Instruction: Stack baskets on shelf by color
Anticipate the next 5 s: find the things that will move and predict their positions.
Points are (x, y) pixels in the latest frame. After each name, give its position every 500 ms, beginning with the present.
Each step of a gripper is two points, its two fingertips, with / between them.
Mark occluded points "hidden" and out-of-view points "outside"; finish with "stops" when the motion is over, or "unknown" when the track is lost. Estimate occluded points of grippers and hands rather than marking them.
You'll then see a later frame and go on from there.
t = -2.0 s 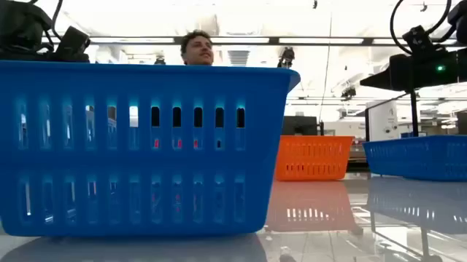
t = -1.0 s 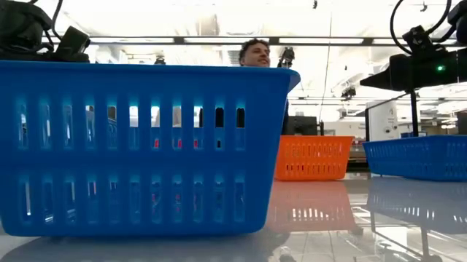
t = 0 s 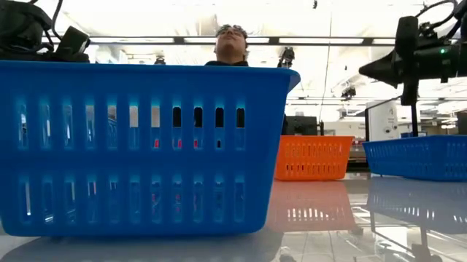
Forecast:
blue plastic basket: (137, 148) (137, 148) (137, 148) (137, 148) (137, 148) (137, 148) (131, 146) (184, 73) (404, 65) (428, 100) (427, 112)
robot's right gripper: (356, 80)/(356, 80) (355, 43)/(355, 43) (335, 45)/(335, 45) (308, 46)/(308, 46) (251, 51)/(254, 63) (217, 100)/(221, 114) (201, 142)/(204, 150) (227, 106)/(227, 106) (362, 60)/(362, 60) (394, 96)/(394, 96) (396, 112)/(396, 112)

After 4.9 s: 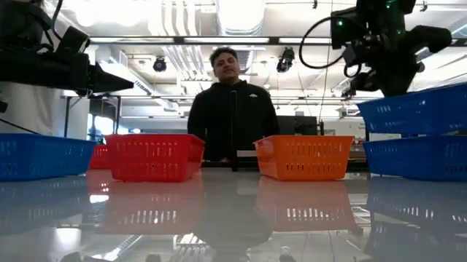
blue plastic basket: (428, 111) (427, 117) (428, 128) (430, 138) (431, 147) (431, 152) stops
robot's left gripper: (132, 90)/(132, 90) (132, 90)/(132, 90) (132, 90)/(132, 90) (132, 90)/(132, 90) (132, 90)/(132, 90) (132, 90)/(132, 90) (132, 90)/(132, 90) (132, 90)/(132, 90) (133, 84)/(133, 84) (134, 71)/(134, 71) (134, 71)/(134, 71)
robot's right gripper: (392, 108)/(392, 109) (392, 118)/(391, 119) (400, 122)/(398, 122) (401, 118)/(400, 118) (403, 125)/(397, 127) (363, 87)/(361, 92) (300, 53)/(300, 53) (292, 45)/(292, 45) (287, 82)/(284, 88) (296, 121)/(289, 123) (314, 155)/(308, 153)

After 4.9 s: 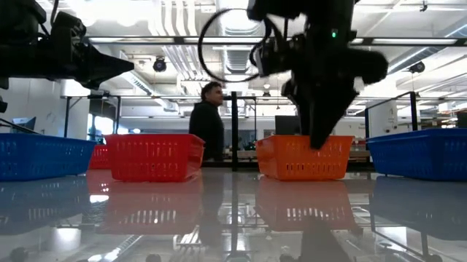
orange plastic basket: (304, 157) (312, 140) (398, 35) (466, 53) (466, 72) hidden hidden hidden hidden hidden hidden
robot's left gripper: (134, 71)/(134, 71) (134, 72)/(134, 72) (134, 70)/(134, 70) (134, 69)/(134, 69) (134, 68)/(134, 68) (135, 71)/(135, 71) (135, 72)/(135, 72) (137, 67)/(137, 67) (144, 47)/(144, 47) (140, 51)/(140, 51) (61, 72)/(56, 68)
robot's right gripper: (312, 149)/(305, 146) (318, 128)/(318, 128) outside outside outside outside outside outside outside (347, 22)/(347, 22) (346, 24)/(346, 24)

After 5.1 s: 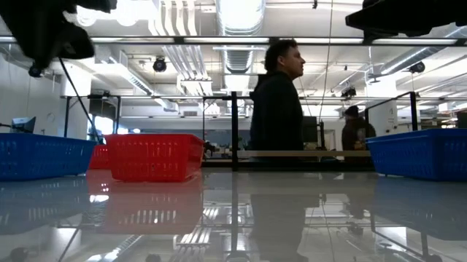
red plastic basket: hidden hidden hidden hidden (38, 42) (113, 65) (152, 84) (153, 97) (154, 109) (155, 119) (158, 119)
robot's left gripper: (36, 65)/(26, 55) outside outside outside (17, 64)/(17, 64) (157, 63)/(157, 63) (178, 101)/(178, 101) (180, 108)/(180, 108) (175, 114)/(175, 114) (174, 119)/(174, 119) (176, 119)/(176, 119)
robot's right gripper: (347, 20)/(347, 20) (349, 22)/(349, 22) (349, 25)/(349, 25) (349, 25)/(349, 25) (349, 27)/(349, 27) stops

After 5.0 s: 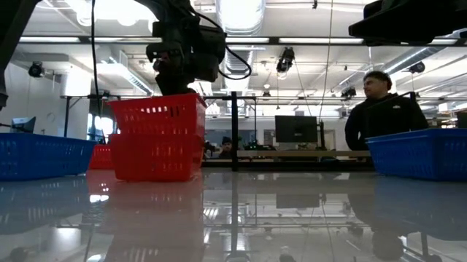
red plastic basket: (158, 119) (157, 147) stops
red plastic basket: (112, 157) (112, 157) (112, 157) (112, 157) (112, 157) (112, 157) (112, 157) (112, 157) (103, 151) (98, 105) (122, 90)
robot's left gripper: (176, 119)/(176, 119) (181, 118)/(178, 114) (177, 94)/(175, 92) (151, 95)/(151, 95) (127, 104)/(127, 104) (120, 117)/(118, 119) (120, 140)/(118, 142) (123, 146)/(121, 148) (111, 137)/(111, 137) (117, 85)/(117, 85) (147, 58)/(147, 58)

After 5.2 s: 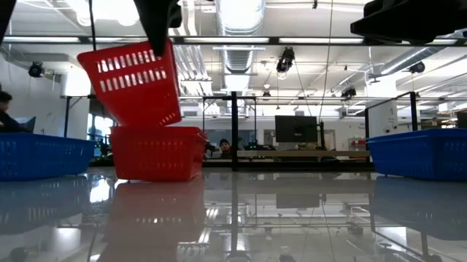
red plastic basket: (132, 84) (160, 101) (163, 113) (162, 123) (161, 146) stops
blue plastic basket: (31, 156) (31, 156) (31, 156) (31, 156) (31, 156) (31, 156) (31, 156) (24, 155) (18, 153) (25, 136) (73, 73)
robot's left gripper: (160, 59)/(160, 59) (182, 82)/(182, 82) (185, 96)/(185, 96) (185, 100)/(184, 100) (185, 95)/(183, 94) (187, 36)/(187, 35) (87, 65)/(84, 63) (6, 108)/outside outside outside outside
robot's right gripper: (352, 27)/(352, 27) (352, 27)/(352, 27) (352, 27)/(352, 27) (352, 27)/(352, 27) (352, 28)/(352, 28) (352, 27)/(352, 27) (349, 14)/(349, 14) stops

